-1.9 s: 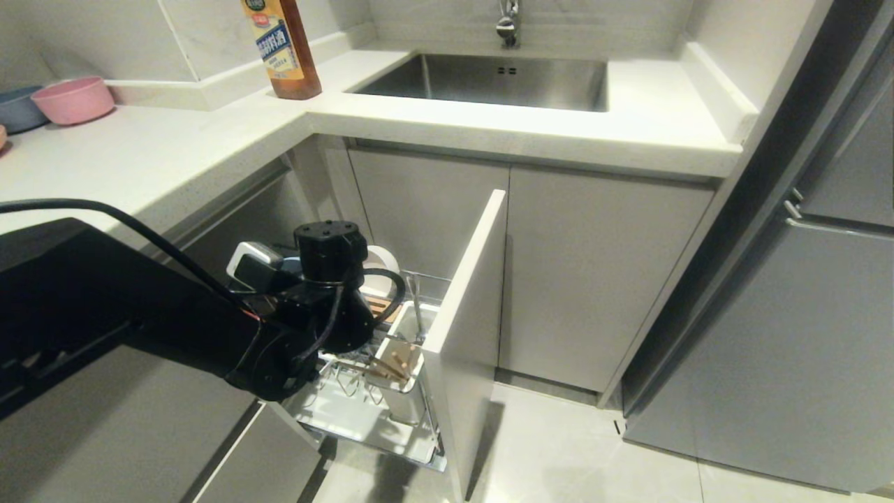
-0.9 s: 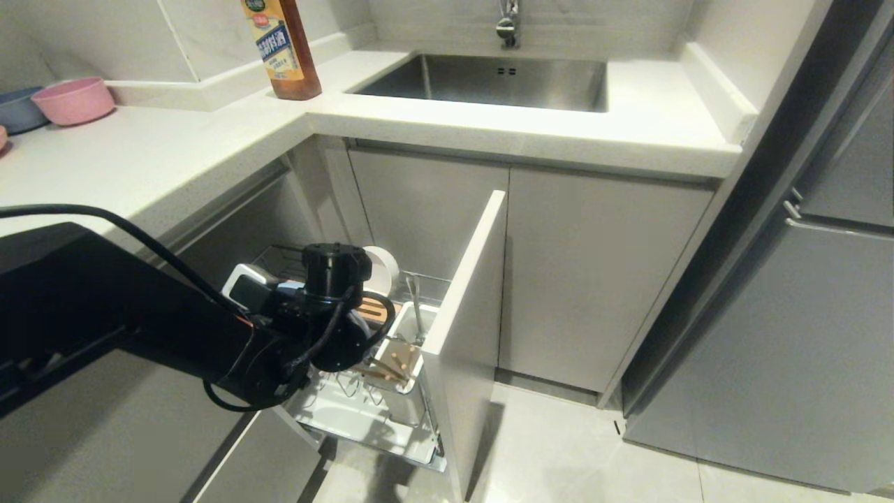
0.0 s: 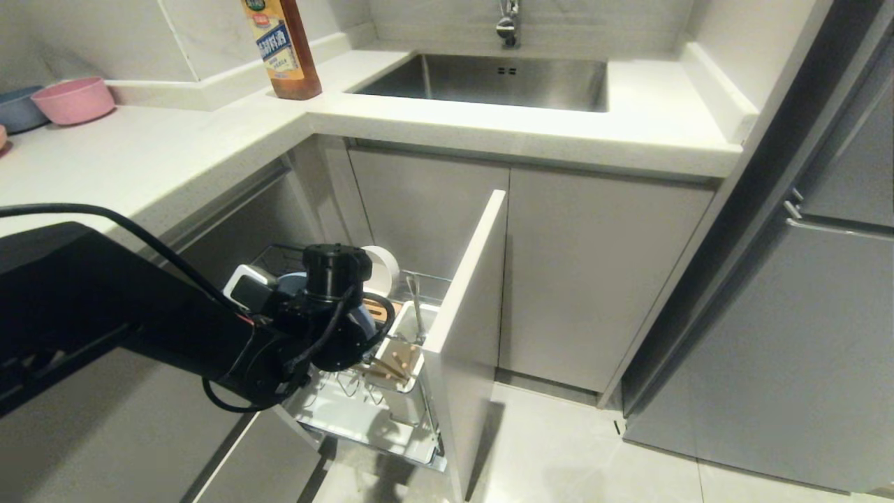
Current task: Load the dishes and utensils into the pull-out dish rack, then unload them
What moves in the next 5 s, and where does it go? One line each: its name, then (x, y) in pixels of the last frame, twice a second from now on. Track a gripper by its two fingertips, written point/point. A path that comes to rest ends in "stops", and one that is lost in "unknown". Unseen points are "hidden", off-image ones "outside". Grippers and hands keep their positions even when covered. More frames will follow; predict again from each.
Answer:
robot's left gripper: (293, 310)/(314, 277) (287, 306)/(317, 255) (280, 285)/(318, 228) (220, 218)/(221, 216) outside outside outside outside outside outside outside

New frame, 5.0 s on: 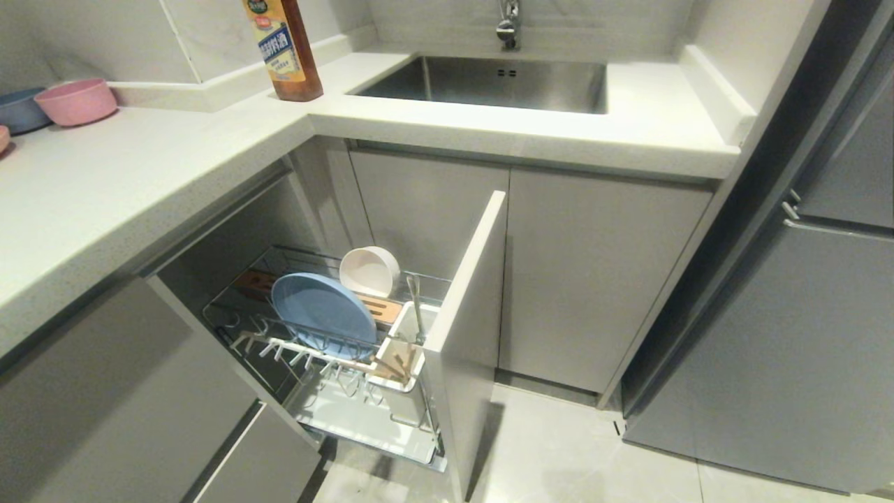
robot's left gripper: outside outside (227, 154)/(228, 153) (304, 222)/(306, 221) (290, 263)/(319, 233) (285, 289)/(329, 243) (294, 306)/(337, 258) (294, 314)/(337, 265) (295, 318)/(338, 270) (297, 321)/(339, 272) (307, 308)/(329, 284)

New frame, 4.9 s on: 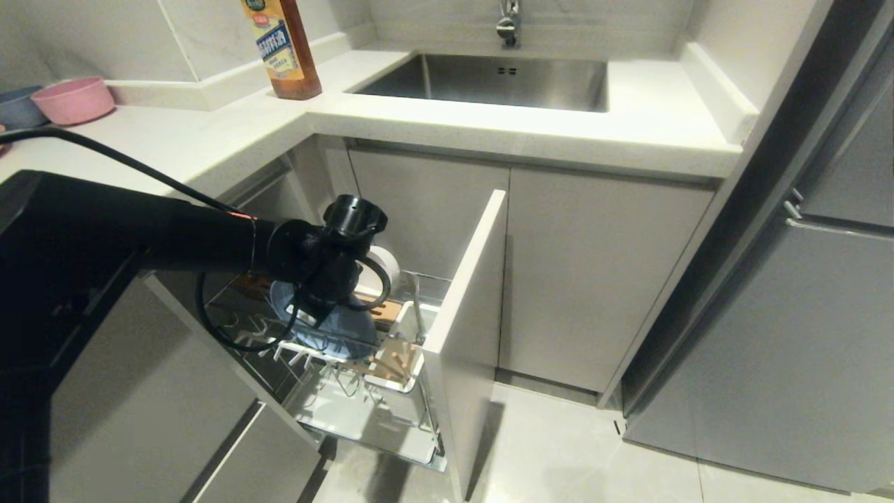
blue plate: (324, 316) (311, 313) (309, 296) (322, 249) (230, 155) (0, 112) hidden hidden hidden (4, 209) (15, 210)
robot's left gripper: (305, 312)/(333, 281) (312, 294)/(318, 288) (313, 274)/(320, 267) (324, 222)/(332, 213) (209, 55)/(222, 42) outside outside outside (6, 185)/(23, 192) (29, 201)/(50, 209) (35, 181)/(109, 209)

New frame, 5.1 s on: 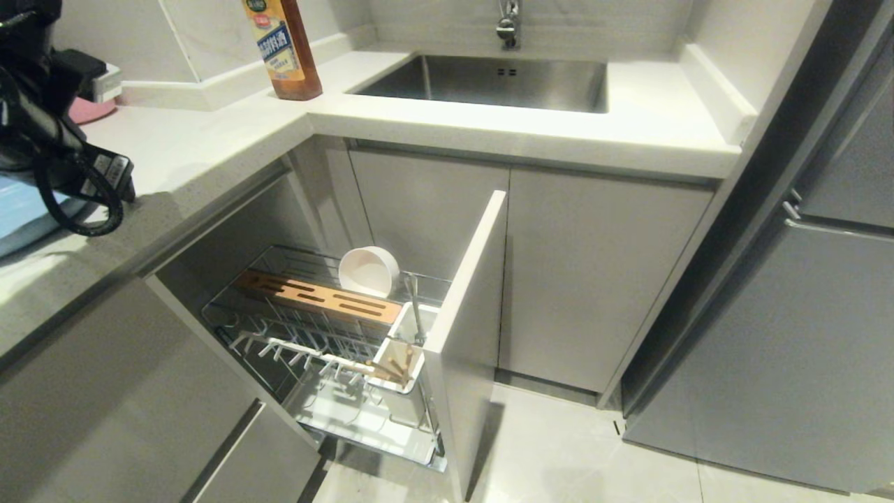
robot's left gripper: (44, 175)/(126, 202) (82, 139)/(101, 138) (188, 138)/(189, 137) (312, 224)/(313, 224) (358, 269)/(359, 269) (348, 272)/(380, 256) (348, 278)/(391, 259) (347, 274)/(394, 255) (352, 267)/(401, 249) (358, 268)/(402, 254) (382, 264)/(383, 264)

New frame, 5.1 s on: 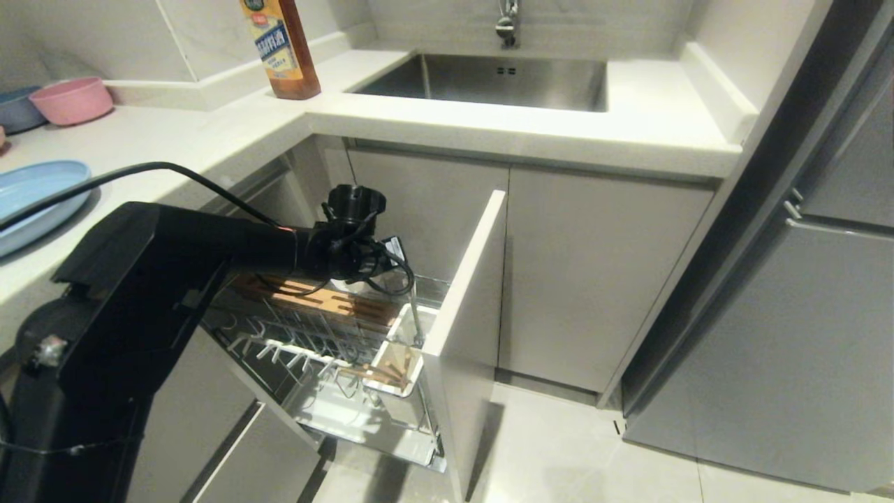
white bowl: (360, 272) (343, 252) (309, 201) (128, 117) hidden hidden hidden hidden (0, 212) stops
robot's left gripper: (382, 266)/(383, 265) (377, 248)/(378, 248) (354, 191)/(355, 190) (185, 60)/(187, 59) outside outside outside outside outside outside outside

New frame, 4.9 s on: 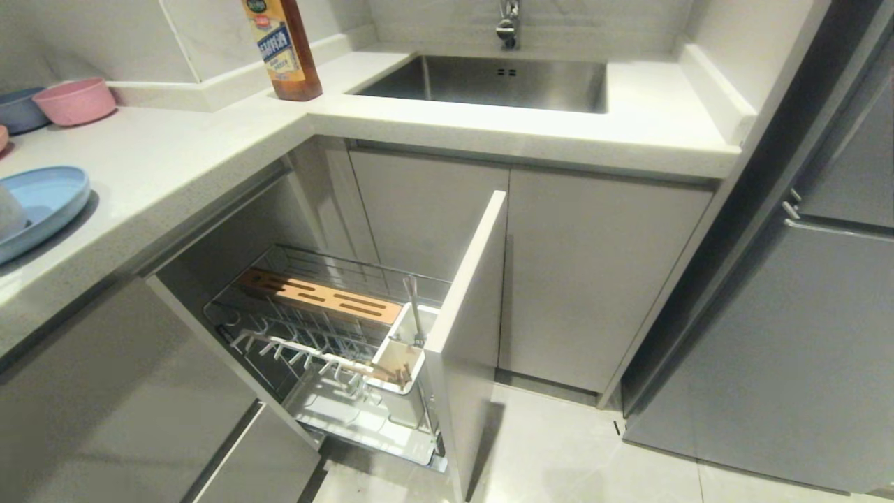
robot's left gripper: outside (75, 84)/(76, 83) (273, 219)/(274, 218) (337, 261)/(338, 261) (373, 263)/(373, 264) (383, 268)/(403, 289) (394, 276)/(424, 310) (393, 275)/(427, 309) (396, 278)/(431, 314) (404, 286)/(423, 305) (412, 295)/(413, 296)

